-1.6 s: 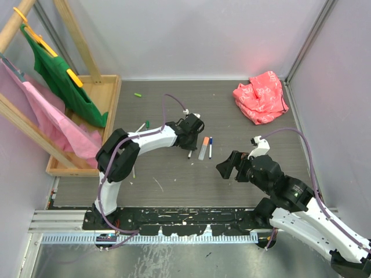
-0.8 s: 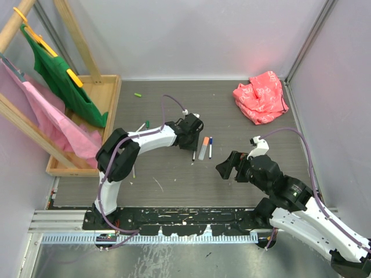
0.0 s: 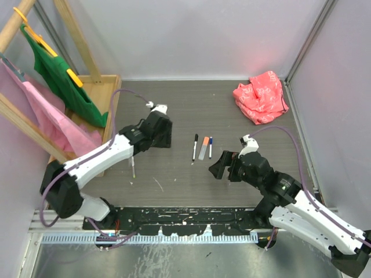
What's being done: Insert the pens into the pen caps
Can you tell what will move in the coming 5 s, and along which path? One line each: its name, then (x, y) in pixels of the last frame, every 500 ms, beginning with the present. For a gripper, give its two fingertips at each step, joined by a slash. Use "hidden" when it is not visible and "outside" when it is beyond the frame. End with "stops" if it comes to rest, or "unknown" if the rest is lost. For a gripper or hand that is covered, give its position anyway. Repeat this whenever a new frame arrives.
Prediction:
white pen with light green end: (133, 164) (133, 164) (133, 164) (133, 164) (133, 164) (135, 160) (143, 149) (161, 149) (187, 158) (200, 159) (202, 159)
robot's left gripper: (158, 140)/(169, 141) (127, 155)/(141, 152) (124, 168)/(135, 165) (130, 169)/(137, 166) (130, 171)/(136, 169) (134, 169)/(135, 168) (140, 163)/(142, 163) (161, 154)/(162, 155) (187, 168)/(189, 168) (198, 164)/(199, 165) (200, 164)/(201, 164)
robot's right gripper: (210, 169)/(228, 169) (207, 168)/(224, 169) (206, 168)/(223, 170) (206, 169)/(222, 171) (206, 170)/(221, 171) (205, 169)/(220, 171) (206, 169)/(221, 171) (204, 165)/(218, 166) (201, 153)/(211, 155) (198, 156)/(204, 158) (199, 157)/(201, 157)

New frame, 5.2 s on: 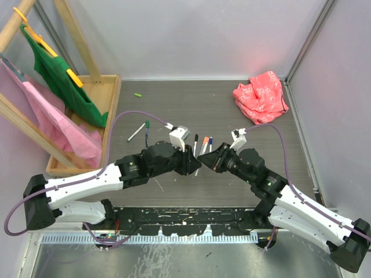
white pen with light green end: (201, 159) (206, 162) (207, 164) (207, 165) (206, 167) (207, 166) (207, 165) stops
robot's left gripper: (197, 162)/(201, 164) (181, 150)/(190, 153) (160, 122)/(170, 121) (153, 107)/(163, 105) (139, 94)/(147, 90) (136, 95)/(143, 91) (136, 97)/(143, 93) (137, 100)/(143, 96) (137, 97)/(141, 94) (136, 98)/(139, 96) (136, 98)/(137, 97)
robot's right gripper: (199, 157)/(201, 157) (203, 160)/(205, 160) (205, 162)/(207, 163) (204, 163)/(206, 164) (204, 165)/(206, 165) (204, 165)/(206, 166) (205, 164)/(207, 164) stops

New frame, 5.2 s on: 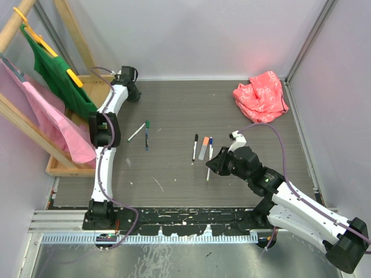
white pen with light green end: (209, 164) (209, 164) (209, 164) (209, 164) (209, 164) (209, 164) (209, 164) (209, 165) (209, 165) (211, 165) (217, 163)
light green pen cap: hidden hidden (141, 111) (141, 111) (141, 111) (141, 111) (141, 111) (143, 110) (145, 107) (147, 100) hidden
robot's left gripper: (135, 100)/(137, 100) (138, 112)/(140, 111) (138, 113)/(142, 111) (137, 105)/(143, 103) (137, 111)/(142, 109) (137, 112)/(142, 110) (138, 112)/(143, 110) (142, 111)/(144, 111) (143, 111)/(145, 110) (151, 101)/(153, 101) (175, 145)/(177, 145)
robot's right gripper: (208, 163)/(210, 163) (208, 164)/(210, 164) (207, 164)/(209, 164) (207, 164)/(209, 164) (207, 164)/(209, 164) (207, 164)/(209, 164) (207, 164)/(209, 164) (207, 164)/(209, 164) (207, 164)/(209, 164) (209, 164)/(211, 164) (215, 161)/(217, 161)

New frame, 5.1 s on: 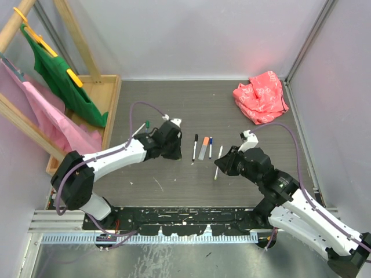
white pen with light green end: (219, 163) (220, 164) (219, 163) (210, 154) (202, 145) (189, 143) (173, 147) (170, 150) (173, 151) (175, 152) (175, 153)
robot's left gripper: (178, 155)/(180, 156) (181, 171)/(183, 172) (181, 176)/(185, 176) (180, 171)/(187, 172) (166, 149)/(175, 152) (169, 151)/(177, 156) (169, 150)/(177, 155) (173, 154)/(174, 154) (177, 156)/(177, 156) (179, 158)/(180, 158) (179, 155)/(183, 157)
robot's right gripper: (216, 161)/(219, 161) (218, 162)/(220, 162) (218, 164)/(220, 164) (218, 165)/(221, 165) (208, 144)/(210, 144) (186, 136)/(188, 136) (168, 144)/(170, 144) (167, 149)/(168, 148) (174, 141)/(181, 139) (176, 141)/(177, 141) (175, 141)/(177, 141)

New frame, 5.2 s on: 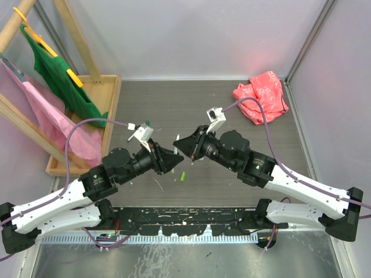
white pen with light green end: (176, 153) (165, 155) (154, 156) (144, 157) (133, 158) (136, 159) (142, 160) (146, 160) (144, 159) (135, 158) (133, 159)
robot's left gripper: (179, 154)/(183, 156) (180, 154)/(181, 155) (167, 156)/(169, 157) (146, 156)/(148, 157) (136, 157)/(138, 157) (138, 158)/(140, 158) (145, 159)/(147, 160) (151, 160)/(153, 160) (151, 159)/(152, 160) (139, 158)/(140, 158) (137, 158)/(139, 158)
robot's right gripper: (175, 142)/(177, 142) (176, 144)/(181, 143) (191, 142)/(200, 140) (187, 161)/(202, 157) (181, 172)/(194, 166) (180, 174)/(193, 168) (182, 173)/(196, 167) (190, 177)/(204, 172) (184, 181)/(196, 174) (180, 183)/(188, 174) (183, 182)/(187, 176)

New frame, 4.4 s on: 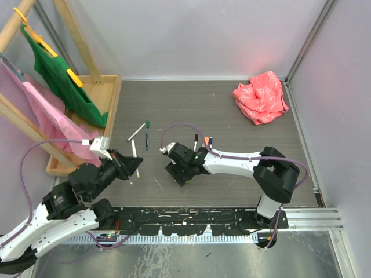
white pen with light green end: (135, 158) (133, 159) (133, 159) (133, 159) (133, 159) (143, 160) (163, 161) (177, 163) (184, 169) stops
light green pen cap: (187, 181) (187, 181) (189, 182) (189, 182) (188, 182) hidden (206, 139) (211, 132) (220, 127) (219, 127) (211, 128)
robot's left gripper: (140, 158)/(142, 158) (138, 158)/(139, 158) (137, 158)/(139, 158) (138, 158)/(140, 158) (138, 158)/(140, 158) (145, 159)/(147, 159) (167, 163)/(168, 164) (181, 162)/(182, 163) (188, 170)/(189, 172) (191, 170)/(192, 172) (190, 168)/(191, 170)
robot's right gripper: (179, 182)/(188, 173) (182, 182)/(187, 176) (184, 181)/(187, 177) (186, 183)/(191, 177) (188, 181)/(189, 179) (192, 168)/(195, 166) (204, 142)/(207, 141) (210, 131)/(212, 131) (220, 125)/(222, 124) (214, 127)/(215, 125) (207, 127)/(208, 125)

